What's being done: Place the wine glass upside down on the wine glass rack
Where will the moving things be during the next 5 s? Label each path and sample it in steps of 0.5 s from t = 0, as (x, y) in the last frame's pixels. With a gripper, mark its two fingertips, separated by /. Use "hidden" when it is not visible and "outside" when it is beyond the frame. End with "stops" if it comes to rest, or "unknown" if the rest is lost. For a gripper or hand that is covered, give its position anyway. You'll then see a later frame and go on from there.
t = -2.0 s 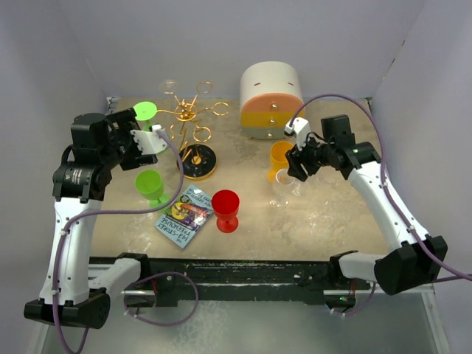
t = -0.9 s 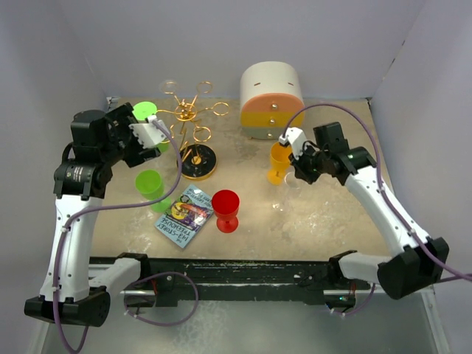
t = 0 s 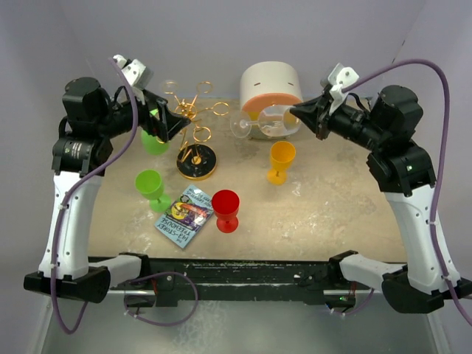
clear wine glass: (268, 122) (262, 103) (263, 103) (262, 104) (257, 106) (239, 94) (227, 76) (229, 71) (233, 83) (227, 100) (223, 107)
robot's left gripper: (170, 101)/(190, 119) (214, 105)/(229, 114) (227, 109)/(236, 114) (231, 108)/(235, 111) (232, 107)/(232, 107) (200, 93)/(200, 93) (173, 59)/(173, 59) (195, 49)/(195, 49) (217, 61)/(217, 61) (220, 83)/(220, 83) (215, 84)/(215, 84)
robot's right gripper: (292, 107)/(292, 106) (287, 89)/(288, 88) (292, 89)/(292, 88) (291, 91)/(291, 90) (288, 99)/(290, 97) (296, 114)/(320, 91) (304, 132)/(328, 117) (322, 136)/(347, 125) (319, 139)/(342, 127) (317, 141)/(340, 129) (316, 142)/(339, 129)

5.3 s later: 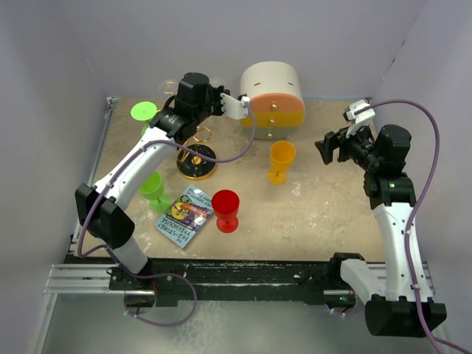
clear wine glass: (221, 108) (215, 110) (212, 109) stops
robot's left gripper: (212, 88)/(212, 88) (204, 92)/(204, 92) (198, 90)/(198, 90) (198, 86)/(198, 86) (201, 84)/(201, 84) (202, 84)/(202, 86) (205, 87)/(205, 89) (206, 83)/(206, 90) (207, 81)/(208, 89) (209, 80)/(212, 89) (211, 78)/(215, 91)

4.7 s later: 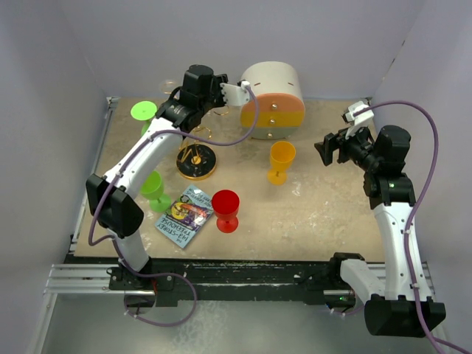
orange plastic goblet: (280, 161) (280, 161) (280, 161) (280, 161) (281, 162) (290, 148) (306, 132) (315, 132) (302, 116) (276, 102) (268, 104)
robot's left gripper: (210, 80)/(212, 91) (211, 75)/(216, 91) (197, 79)/(212, 102) (158, 89)/(186, 114) (150, 104)/(178, 128) (143, 116)/(171, 138) (132, 124)/(162, 142) (131, 123)/(160, 140) (145, 112)/(172, 129) (195, 99)/(216, 115) (215, 103)/(228, 111)
robot's right gripper: (316, 143)/(338, 131) (315, 144)/(337, 132) (311, 149)/(329, 137) (294, 144)/(308, 134) (288, 153)/(293, 149) (291, 139)/(291, 139) (322, 123)/(322, 122) (333, 120)/(334, 119) (334, 107)/(334, 107) (299, 88)/(300, 88) (283, 90)/(283, 89)

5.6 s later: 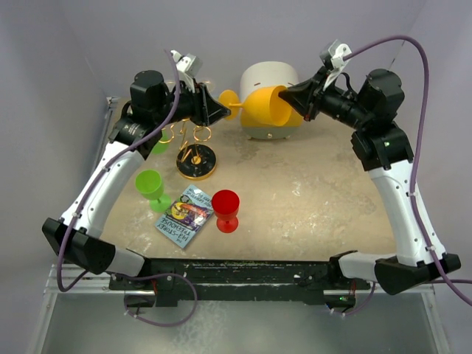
orange plastic goblet: (259, 105) (252, 113) (222, 130) (184, 154) (155, 166) (150, 152) (153, 142) (159, 140) (165, 142) (168, 148) (169, 151)
robot's left gripper: (226, 107)/(231, 110) (224, 109)/(224, 109) (186, 108)/(186, 108) (158, 135)/(158, 135) (130, 144)/(130, 144) (130, 126)/(130, 126) (137, 118)/(137, 118) (147, 117)/(147, 117) (155, 118)/(155, 118) (161, 125)/(161, 125) (164, 126)/(164, 126)
robot's right gripper: (280, 91)/(280, 91) (275, 105)/(287, 89) (288, 120)/(309, 91) (300, 130)/(324, 112) (305, 136)/(329, 119) stops

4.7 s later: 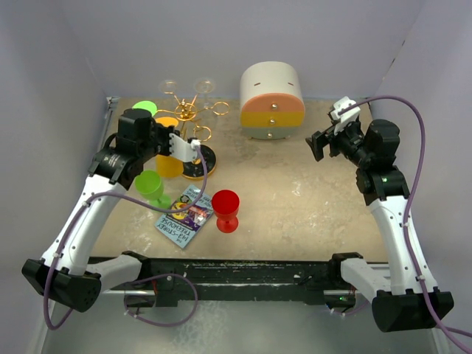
robot's left gripper: (162, 126)/(162, 126) (164, 126)/(164, 126) (164, 128)/(164, 128) (162, 132)/(162, 132) (162, 134)/(162, 135) (160, 135)/(160, 138) (158, 137)/(159, 143) (153, 146)/(155, 159) (131, 159)/(145, 176) (129, 173)/(146, 182) (126, 177)/(141, 183)
robot's right gripper: (307, 138)/(331, 121) (307, 139)/(330, 122) (306, 139)/(330, 123) (306, 139)/(330, 123) (307, 139)/(331, 123) (306, 140)/(330, 123) (306, 140)/(330, 123) (304, 144)/(327, 127) (304, 144)/(327, 127) (303, 147)/(326, 129) (303, 148)/(326, 130)

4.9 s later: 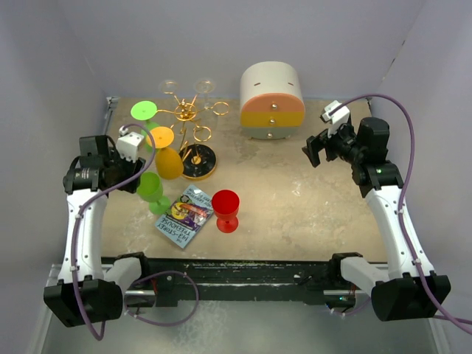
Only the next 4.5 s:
green plastic goblet: (152, 192) (141, 191) (130, 190) (115, 178) (95, 134) (126, 87) (177, 80) (209, 81) (217, 84) (217, 86)
robot's left gripper: (124, 176)/(140, 183) (135, 180)/(142, 183) (130, 184)/(130, 184) (102, 170)/(102, 170) (76, 128)/(76, 128) (99, 79)/(99, 79) (144, 64)/(144, 64) (191, 73)/(191, 73) stops
robot's right gripper: (303, 148)/(326, 130) (303, 148)/(326, 131) (302, 149)/(325, 132) (302, 149)/(325, 132) (306, 142)/(331, 127) (310, 130)/(336, 117) (295, 103)/(319, 84) (257, 106)/(271, 89) (248, 98)/(257, 90) (249, 89)/(253, 86)

